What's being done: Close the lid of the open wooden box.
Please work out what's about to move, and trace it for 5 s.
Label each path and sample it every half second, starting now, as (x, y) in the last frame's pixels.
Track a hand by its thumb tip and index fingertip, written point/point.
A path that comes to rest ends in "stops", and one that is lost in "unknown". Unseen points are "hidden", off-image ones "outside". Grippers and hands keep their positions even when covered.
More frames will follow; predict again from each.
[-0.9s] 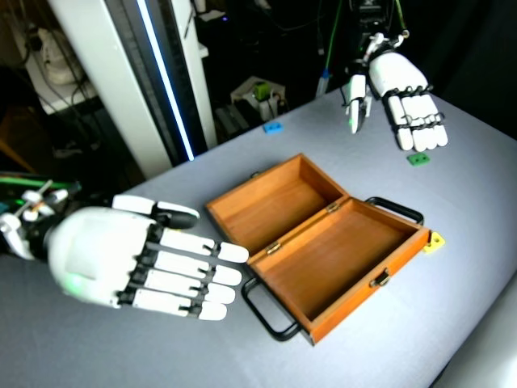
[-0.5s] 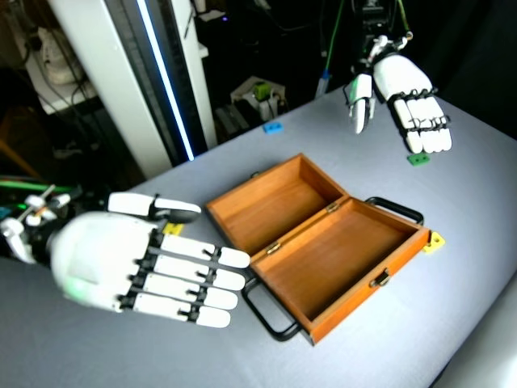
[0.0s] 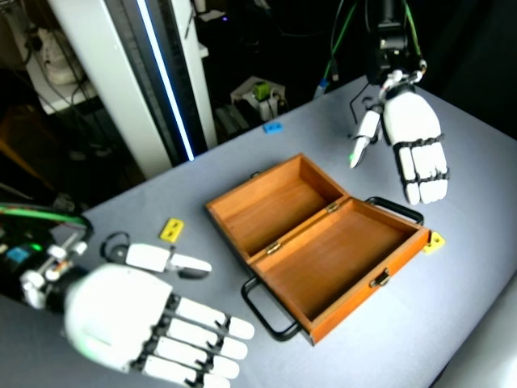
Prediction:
wooden box with hinged lid: (313, 241) (311, 238) (304, 225) (287, 196) (289, 177) (288, 163) (281, 160) (277, 161) (273, 162) (273, 166) (273, 169)
left robot hand: (210, 269)/(252, 331) (222, 274)/(263, 330) (230, 264)/(272, 314) (234, 233)/(279, 273) (220, 180)/(277, 209) (204, 142)/(268, 161) (195, 139)/(258, 159) (196, 159)/(258, 188) (198, 174)/(257, 212) stops
right robot hand: (352, 166)/(414, 202) (350, 177)/(409, 211) (347, 175)/(404, 209) (341, 152)/(399, 190) (345, 132)/(396, 175) (345, 119)/(388, 164) (339, 120)/(375, 162) (332, 123)/(367, 163) (327, 127)/(361, 164) (338, 127)/(377, 156) (351, 126)/(397, 147)

